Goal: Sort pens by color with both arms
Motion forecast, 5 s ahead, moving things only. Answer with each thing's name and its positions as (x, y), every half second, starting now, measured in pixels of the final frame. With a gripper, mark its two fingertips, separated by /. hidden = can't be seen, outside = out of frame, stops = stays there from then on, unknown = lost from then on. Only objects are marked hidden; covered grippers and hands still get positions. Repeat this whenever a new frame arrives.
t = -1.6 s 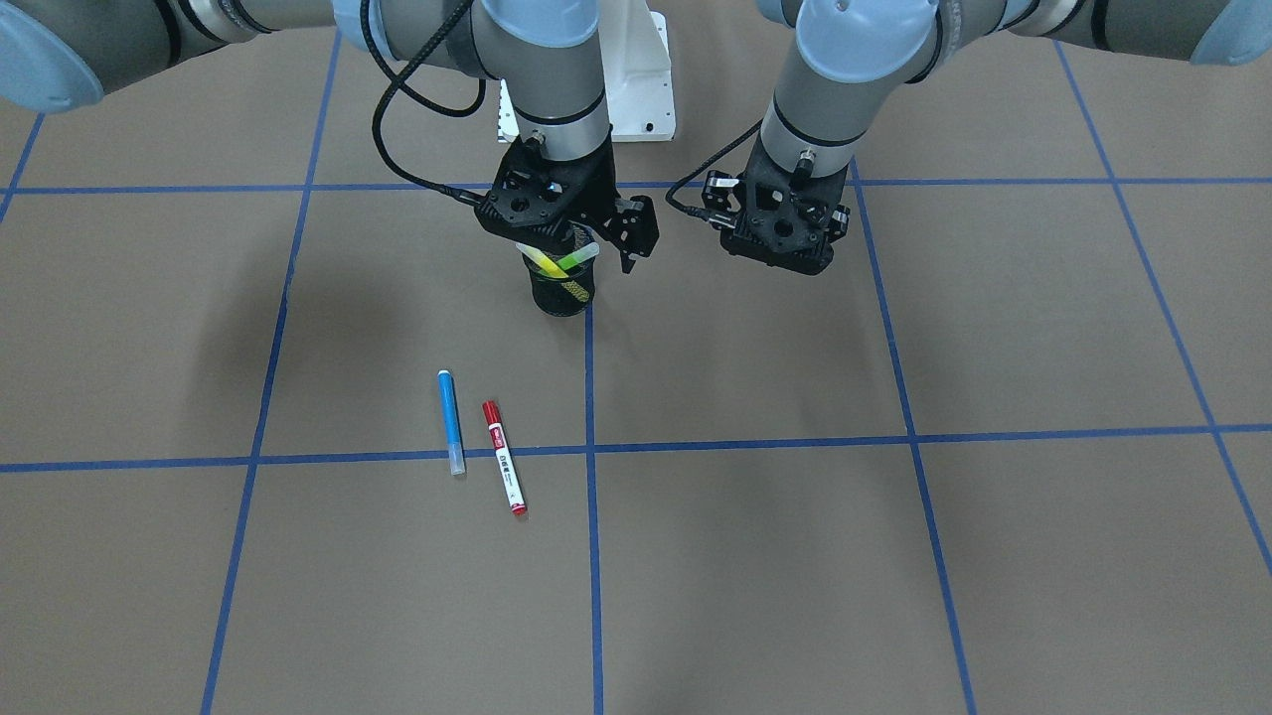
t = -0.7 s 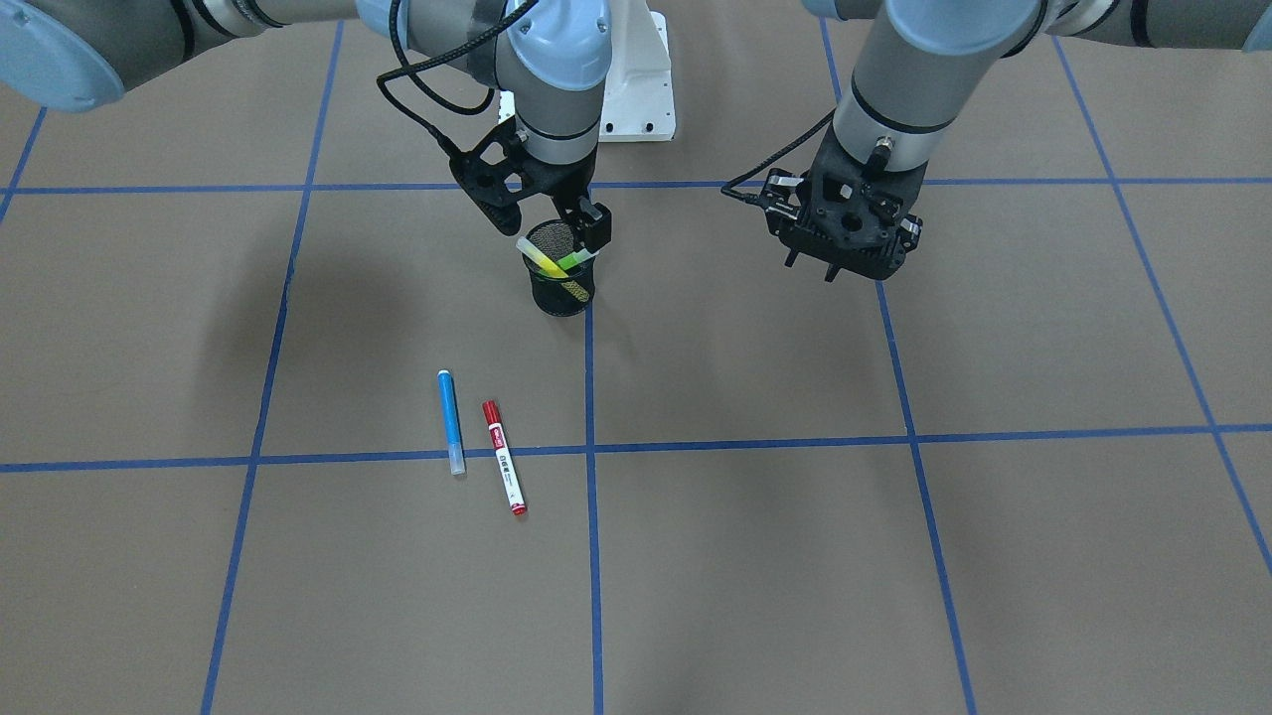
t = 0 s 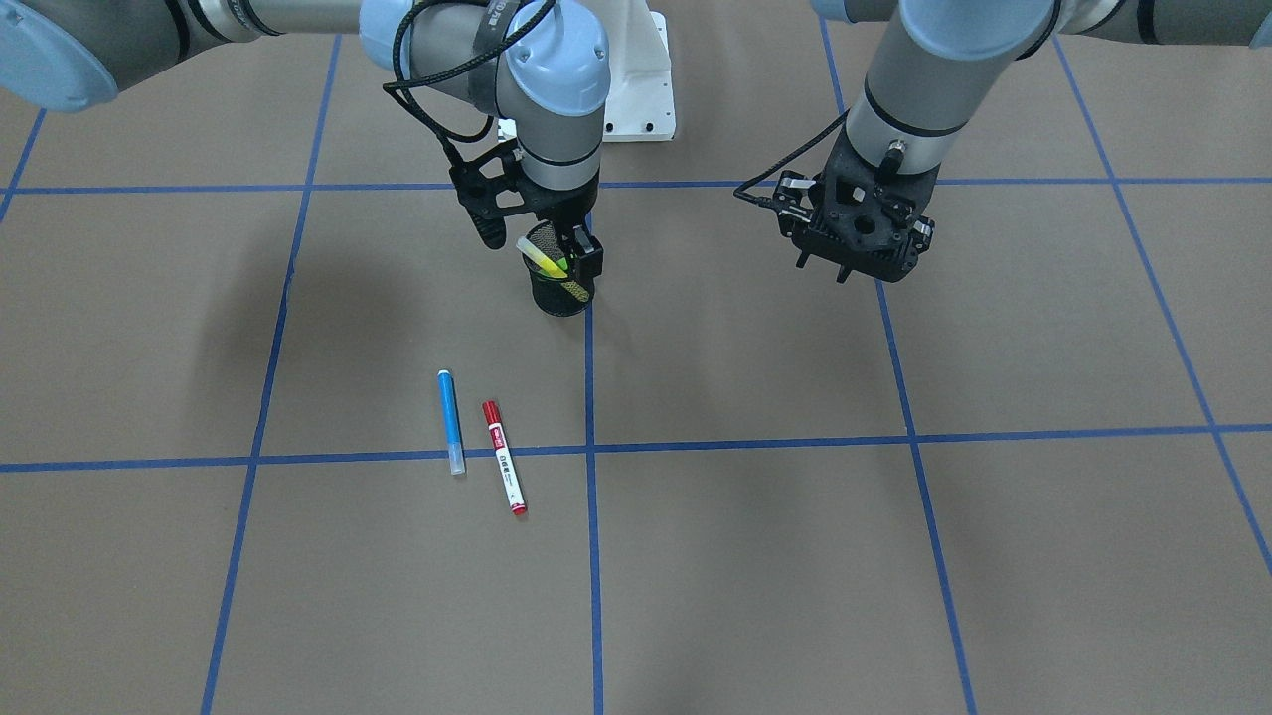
green highlighter pen: (566, 262) (566, 262) (566, 262) (566, 261) (566, 259) (566, 257) (566, 254) (566, 250) (566, 246) stops
robot's right gripper: (577, 274)/(546, 218) (584, 269)/(561, 217) (583, 263)/(565, 220) (583, 258)/(568, 221) (590, 255)/(574, 218) (587, 251)/(571, 215) (588, 246)/(573, 210) (588, 241)/(574, 207) (591, 235)/(578, 205) stops

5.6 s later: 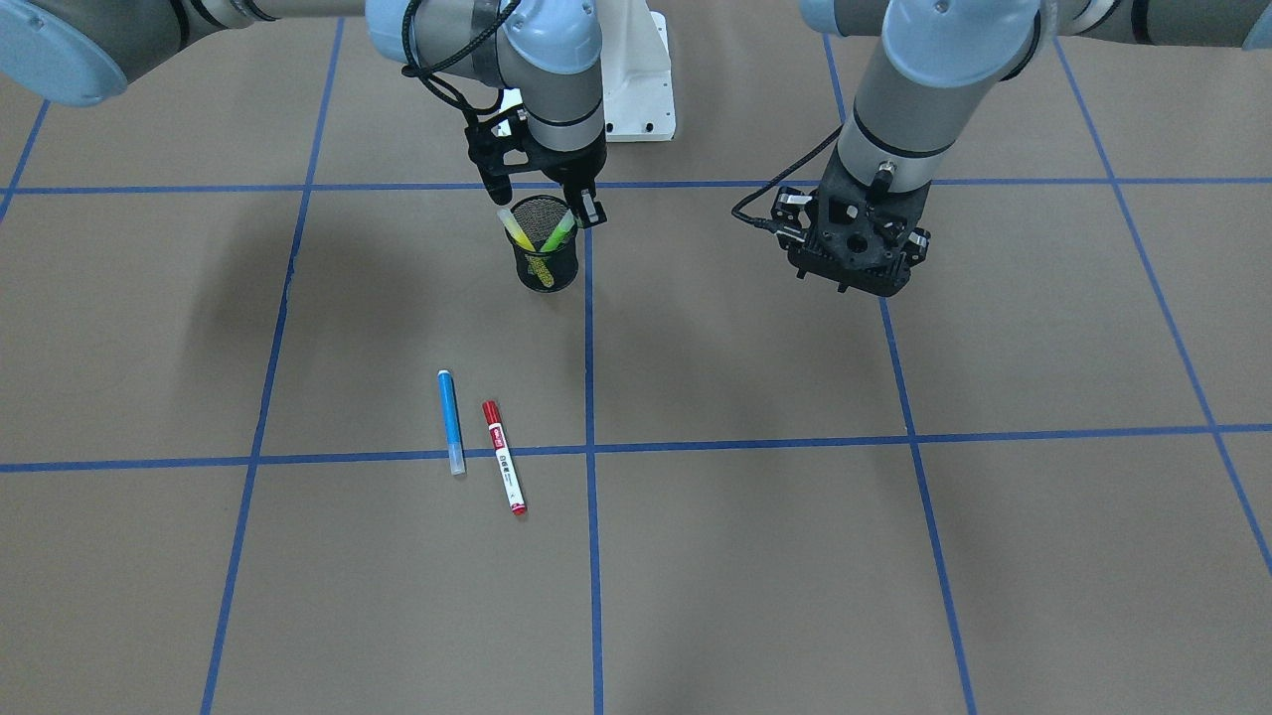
green highlighter pen: (562, 230) (569, 218) (582, 200) (593, 190) (586, 242) (579, 294) (578, 354) (580, 421) (567, 441) (551, 452) (537, 458)
yellow highlighter pen: (527, 246) (553, 258) (561, 257) (566, 254) (559, 252) (553, 251) hidden hidden hidden (553, 248) (553, 248)
robot's left gripper: (840, 288)/(802, 275) (838, 290)/(801, 277) (835, 305)/(799, 293) (834, 317)/(797, 305) (835, 318)/(796, 305) (847, 306)/(808, 293) (869, 291)/(831, 279) (882, 289)/(843, 278) stops
robot's right gripper: (584, 218)/(579, 208) (594, 201)/(589, 191) (614, 172)/(609, 161) (629, 138)/(622, 128) (610, 162)/(599, 155) (588, 219)/(573, 216) (601, 318)/(584, 318) (582, 363)/(566, 367) (554, 413)/(539, 417) (537, 422)/(523, 426) (541, 410)/(525, 415)

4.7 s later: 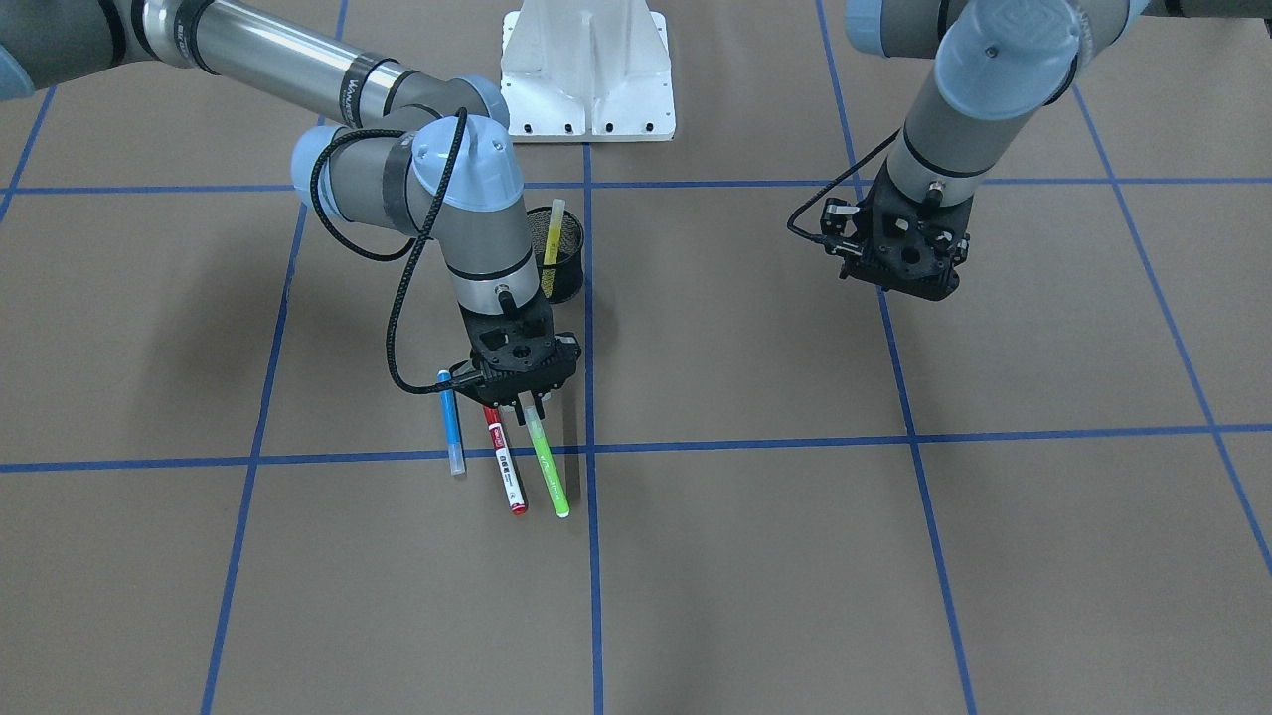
robot's left gripper: (883, 287)/(844, 275) (881, 285)/(842, 273) (839, 263)/(797, 252) (739, 217)/(698, 205) (659, 202)/(622, 184) (602, 216)/(566, 198) (590, 232)/(555, 215) (578, 233)/(543, 216) (571, 225)/(536, 210) stops
robot's right gripper: (538, 417)/(524, 422) (548, 403)/(503, 419) (514, 378)/(435, 407) (417, 264)/(332, 287) (389, 227)/(301, 246) (390, 237)/(302, 244) (385, 248)/(297, 253) (375, 253)/(286, 257) (373, 254)/(283, 257) stops

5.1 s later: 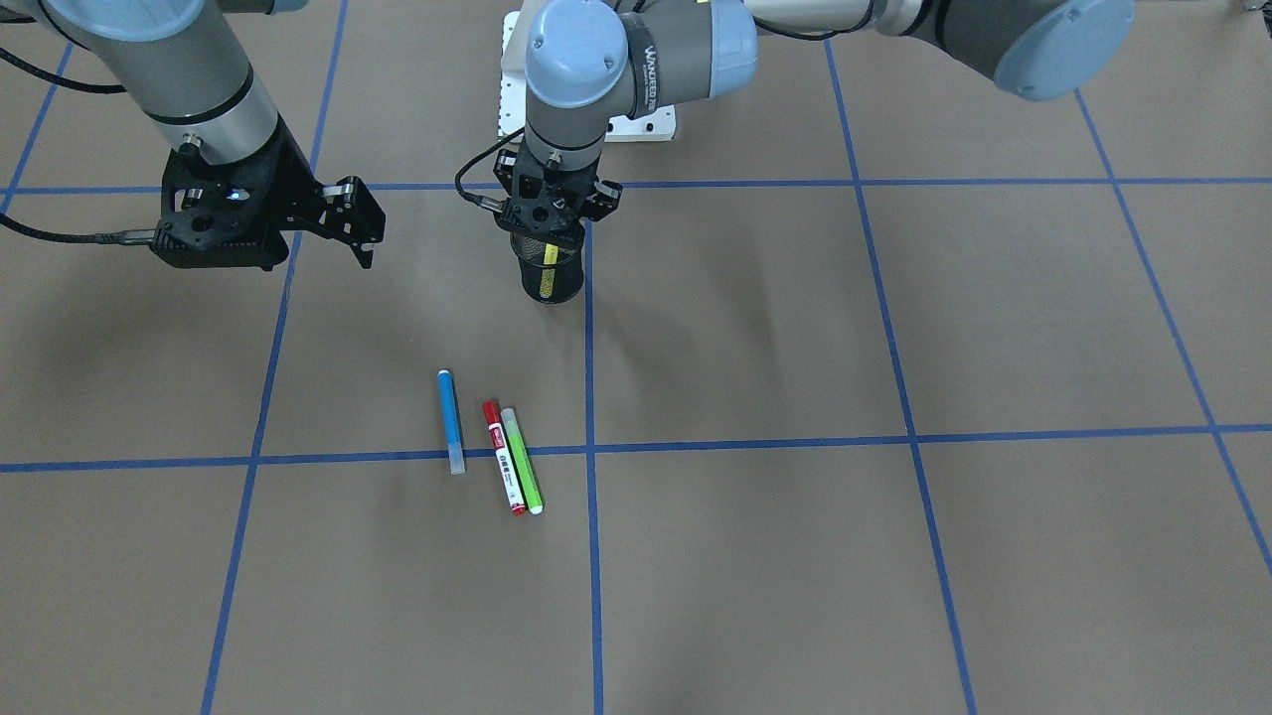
yellow highlighter pen: (553, 248) (553, 248) (553, 248) (554, 248) (554, 248) (555, 248) (556, 246) (557, 241) (559, 215) (563, 221) (570, 267)
robot's left gripper: (571, 224)/(536, 214) (570, 222)/(538, 212) (572, 220)/(545, 213) (575, 221)/(552, 214) (573, 220)/(555, 215) (572, 220)/(557, 216) (576, 222)/(562, 218) (570, 215)/(557, 212) (571, 186)/(558, 183) (578, 169)/(564, 165) (584, 195)/(569, 192)

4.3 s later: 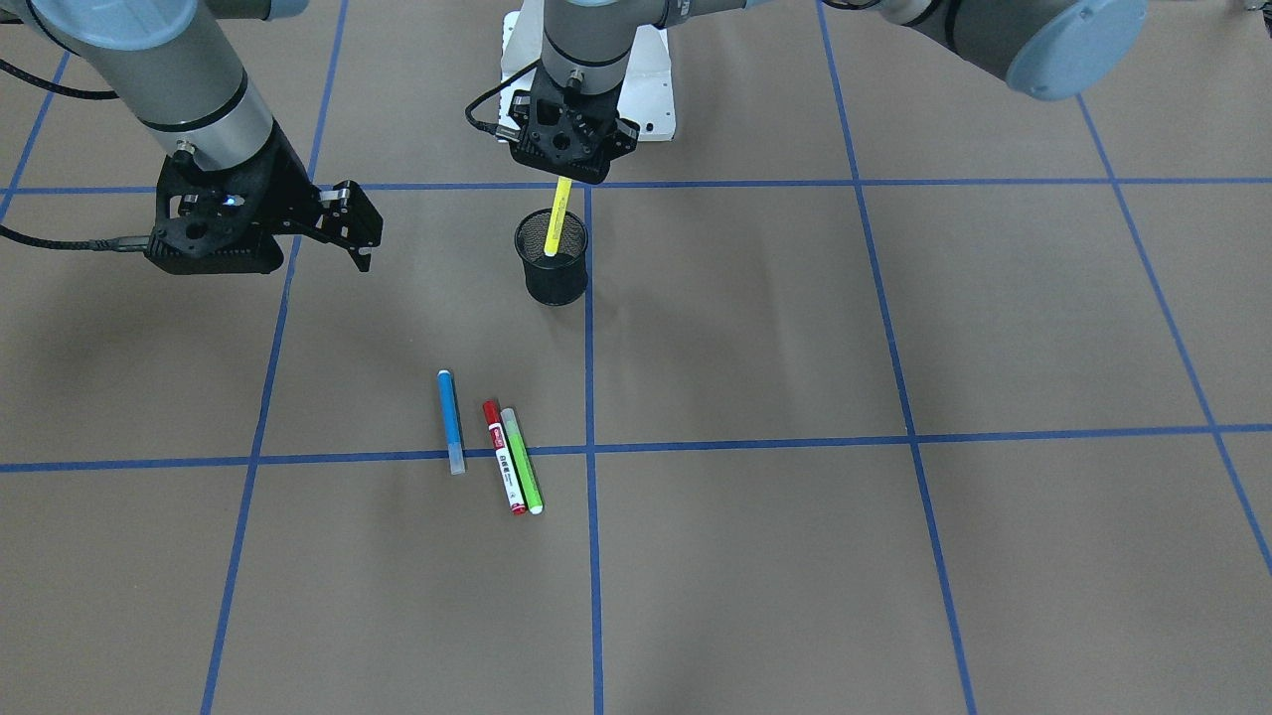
yellow highlighter pen: (560, 201) (567, 247) (574, 294) (580, 341) (578, 392) (577, 444) (554, 455) stops
robot's left gripper: (575, 172)/(561, 168) (583, 176)/(569, 172) (580, 239)/(565, 237) (585, 310)/(570, 311) (577, 398)/(562, 399) (581, 415)/(564, 417) (612, 421)/(551, 426) (758, 469)/(666, 464) (1050, 498)/(952, 473) outside/(1245, 438) outside
robot's right gripper: (365, 266)/(275, 268) (366, 264)/(276, 267) (367, 261)/(278, 264) (367, 260)/(277, 263) (367, 259)/(277, 263) (366, 260)/(276, 263) (350, 263)/(259, 267) (251, 327)/(149, 346) (96, 419)/outside outside outside

